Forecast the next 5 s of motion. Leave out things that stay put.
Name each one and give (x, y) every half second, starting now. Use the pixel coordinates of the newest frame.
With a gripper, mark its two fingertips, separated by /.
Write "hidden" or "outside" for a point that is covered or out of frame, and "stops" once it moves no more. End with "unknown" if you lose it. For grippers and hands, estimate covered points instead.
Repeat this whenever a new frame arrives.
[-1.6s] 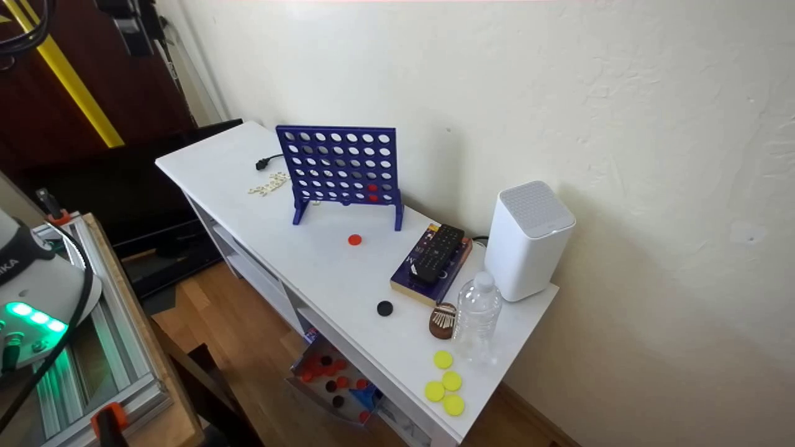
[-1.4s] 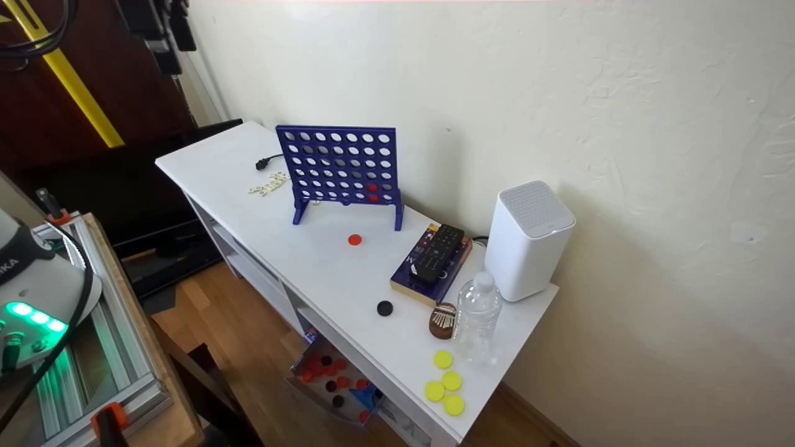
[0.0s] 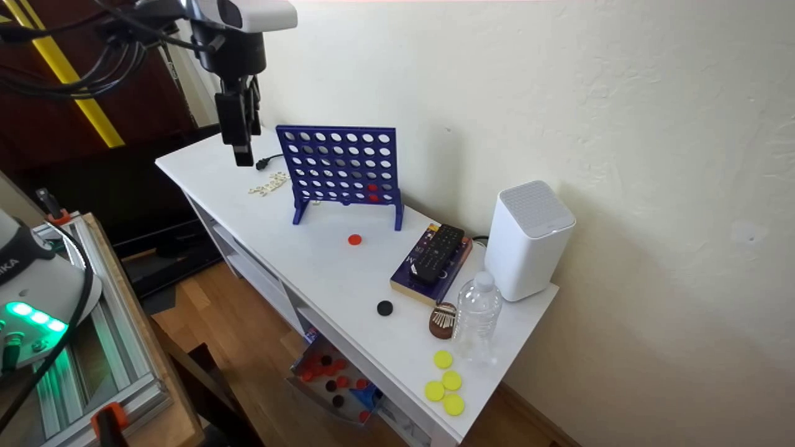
gripper: (246, 165)/(255, 137) (280, 194)/(283, 167) (318, 219)/(312, 192) (337, 233)/(329, 206) (340, 240)/(333, 212) (342, 247)/(336, 217) (345, 249)/(339, 220) (351, 249)/(346, 220) (354, 250)/(351, 222) stops

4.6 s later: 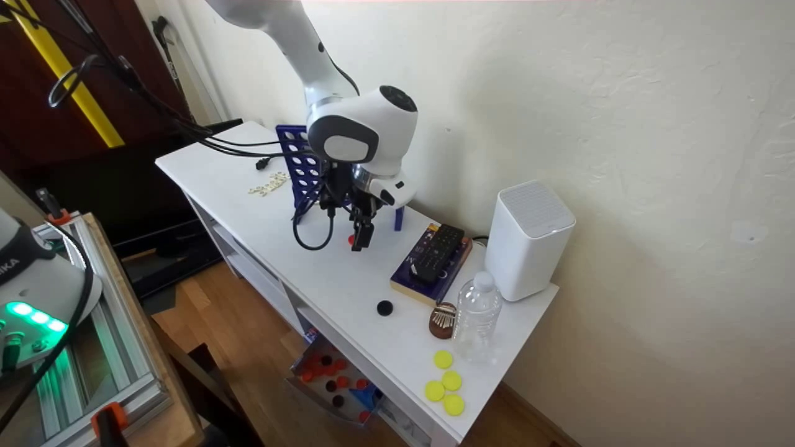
red game disc: (355, 240) (355, 240) (355, 240) (355, 240) (356, 240) (356, 241) hidden (357, 256) stops
gripper: (355, 251)/(353, 223) (355, 253)/(353, 226) (354, 252)/(353, 231) (353, 252)/(353, 230) (352, 248)/(352, 240) (355, 251)/(355, 247) (356, 259)/(356, 257) (355, 268)/(355, 261) (359, 275)/(358, 252) (362, 268)/(360, 239) (362, 265)/(360, 239)

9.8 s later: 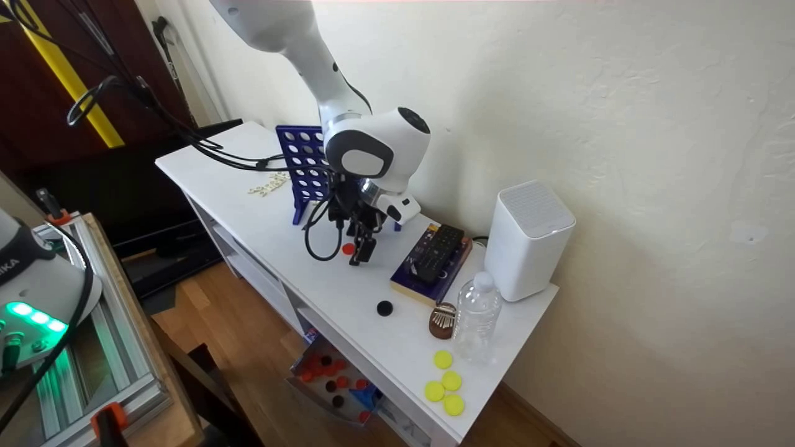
red game disc: (349, 248) (349, 248) (349, 247) (350, 248) (351, 249) (351, 251) (351, 233) (350, 215) (349, 191) (347, 160) (348, 137)
gripper: (353, 265)/(350, 239) (350, 262)/(348, 243) (350, 260)/(348, 244) (350, 254)/(349, 244) (351, 259)/(351, 248) (353, 259)/(352, 248) (351, 245)/(349, 235) (354, 222)/(349, 212) (353, 194)/(346, 185) (352, 161)/(343, 153) (354, 138)/(344, 131)

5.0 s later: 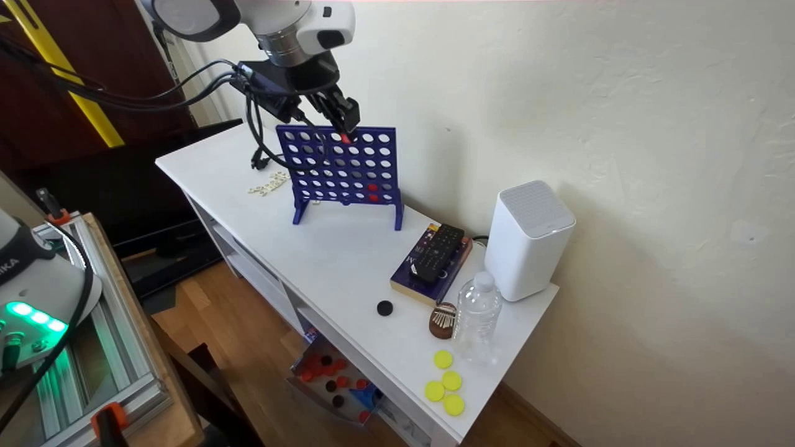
red game disc: (348, 137) (352, 127) (354, 120) (354, 118) (356, 114) (357, 116) (358, 117) (359, 118) (363, 121) (364, 124) hidden
gripper: (354, 138)/(344, 131) (360, 128)/(348, 123) (362, 119)/(349, 115) (362, 119)/(349, 115) (364, 115)/(350, 111) (361, 116)/(347, 113) (362, 119)/(348, 116) (367, 120)/(353, 117) (369, 120)/(355, 117) stops

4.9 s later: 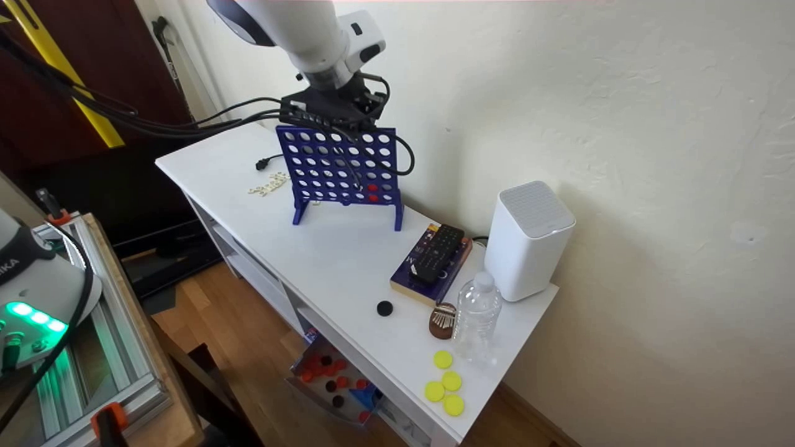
gripper: (372, 124)/(358, 121) (374, 125)/(360, 122) (374, 125)/(360, 122) (374, 127)/(360, 124) (374, 127)/(360, 124) (374, 126)/(360, 124) (374, 126)/(360, 123) (373, 127)/(358, 124) (377, 129)/(344, 124) (379, 130)/(342, 124) (384, 118)/(346, 113)

